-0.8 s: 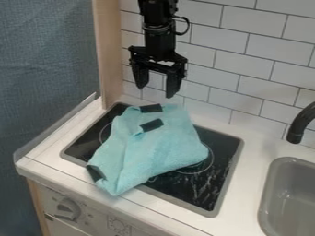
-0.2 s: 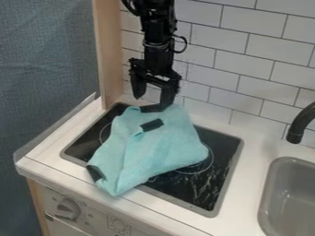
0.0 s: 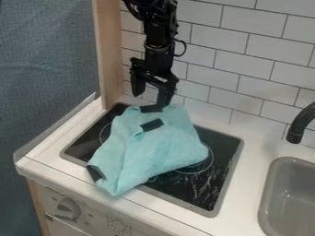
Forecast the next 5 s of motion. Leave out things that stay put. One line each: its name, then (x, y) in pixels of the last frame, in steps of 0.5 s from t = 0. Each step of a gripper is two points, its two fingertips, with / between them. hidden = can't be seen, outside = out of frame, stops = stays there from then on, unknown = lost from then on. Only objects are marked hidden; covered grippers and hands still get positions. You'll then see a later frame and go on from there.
light blue cloth with black patches: (147, 147) (147, 147) (147, 147) (147, 147) (147, 147) (146, 146) (145, 141) (151, 138) (151, 147) (148, 154) (147, 156)
black robot gripper: (136, 97)/(160, 109) (133, 98)/(155, 110) (126, 104)/(147, 112) (129, 107)/(143, 113) (133, 110)/(139, 114) (134, 108)/(139, 111) (137, 96)/(142, 99) (162, 89)/(167, 92) (168, 115)/(173, 118) (163, 141)/(167, 145) (158, 150)/(164, 153)

